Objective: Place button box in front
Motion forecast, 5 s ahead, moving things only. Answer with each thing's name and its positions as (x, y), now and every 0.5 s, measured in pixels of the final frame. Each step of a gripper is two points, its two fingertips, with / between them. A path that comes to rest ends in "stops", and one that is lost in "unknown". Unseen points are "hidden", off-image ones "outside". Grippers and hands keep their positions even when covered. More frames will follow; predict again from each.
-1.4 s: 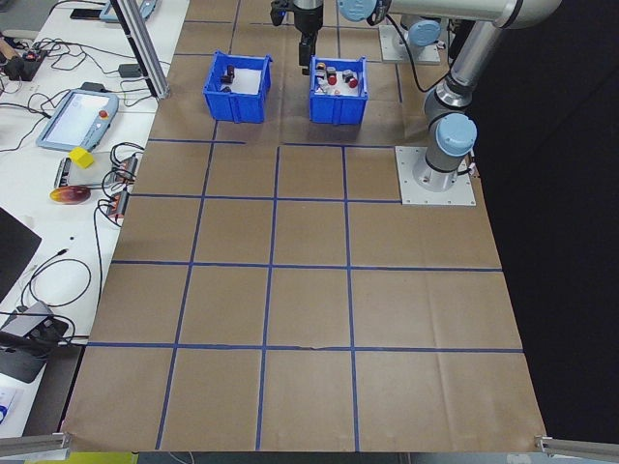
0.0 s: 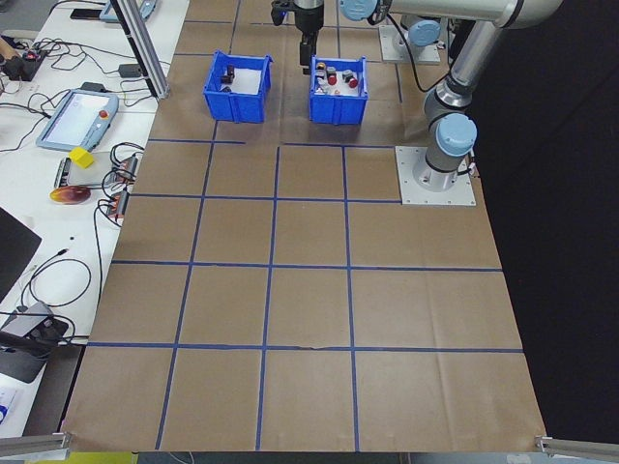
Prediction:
left gripper: outside outside outside outside outside outside (230, 52)/(258, 53) (235, 63)/(263, 64) (245, 73)/(271, 73) (251, 80)/(276, 80) (252, 76)/(274, 77)
right gripper: (306, 64)/(306, 74) (312, 64)/(321, 75) (319, 64)/(337, 75) (327, 65)/(352, 75) (336, 68)/(362, 75) (346, 70)/(372, 75) (352, 73)/(378, 77) (352, 78)/(378, 81) (351, 82)/(375, 84) (353, 86)/(373, 88) (357, 88)/(372, 89)

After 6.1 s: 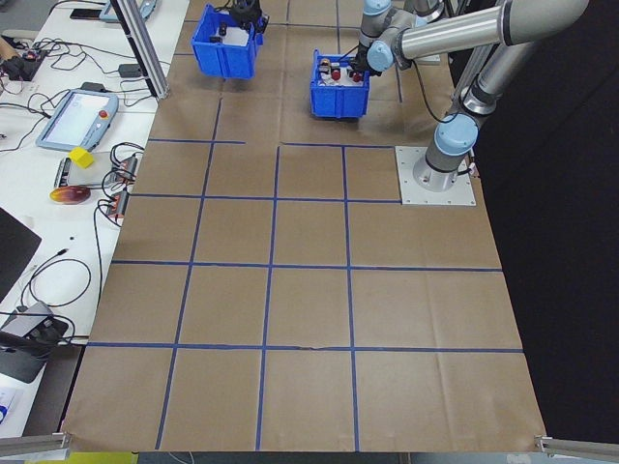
blue bin with red buttons: (339, 85) (309, 84) (278, 82) (263, 81) (248, 80) (236, 80) stops
blue bin with dark parts: (227, 44) (242, 23) (257, 2) (270, 3) (283, 3) (295, 4) (306, 7) (314, 14) (320, 27) (325, 40) (330, 54)
left gripper: (251, 34)/(255, 35) outside outside outside outside outside outside (337, 9)/(342, 10) (342, 21)/(347, 22) (348, 32)/(353, 33) (353, 45)/(357, 46)
right gripper: (364, 79)/(368, 80) (334, 79)/(339, 80) (304, 79)/(309, 80) (288, 79)/(293, 80) (272, 78)/(277, 79) (259, 78)/(264, 79) (261, 79)/(266, 80) (266, 76)/(273, 79) (275, 66)/(285, 75) (285, 56)/(297, 70) (300, 53)/(310, 69)

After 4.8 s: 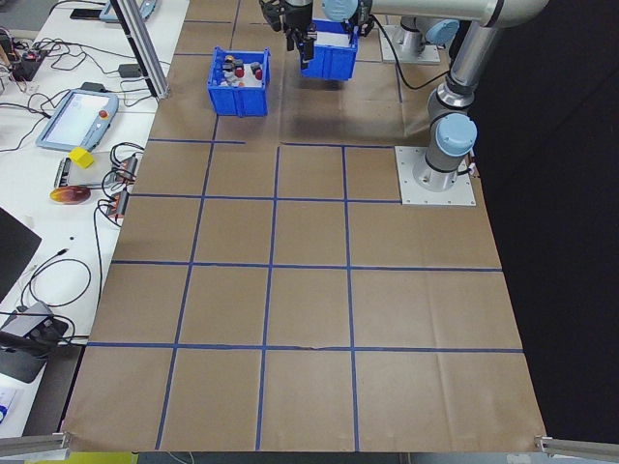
blue bin with dark parts: (329, 48) (333, 64) (335, 73) (335, 76) stops
left gripper: (351, 40)/(356, 41) (355, 55)/(360, 56) (356, 62)/(362, 63) (355, 65)/(363, 65) outside outside outside outside outside outside outside
right gripper: (291, 50)/(305, 68) (316, 56)/(319, 72) (326, 62)/(325, 77) (326, 66)/(324, 82) stops

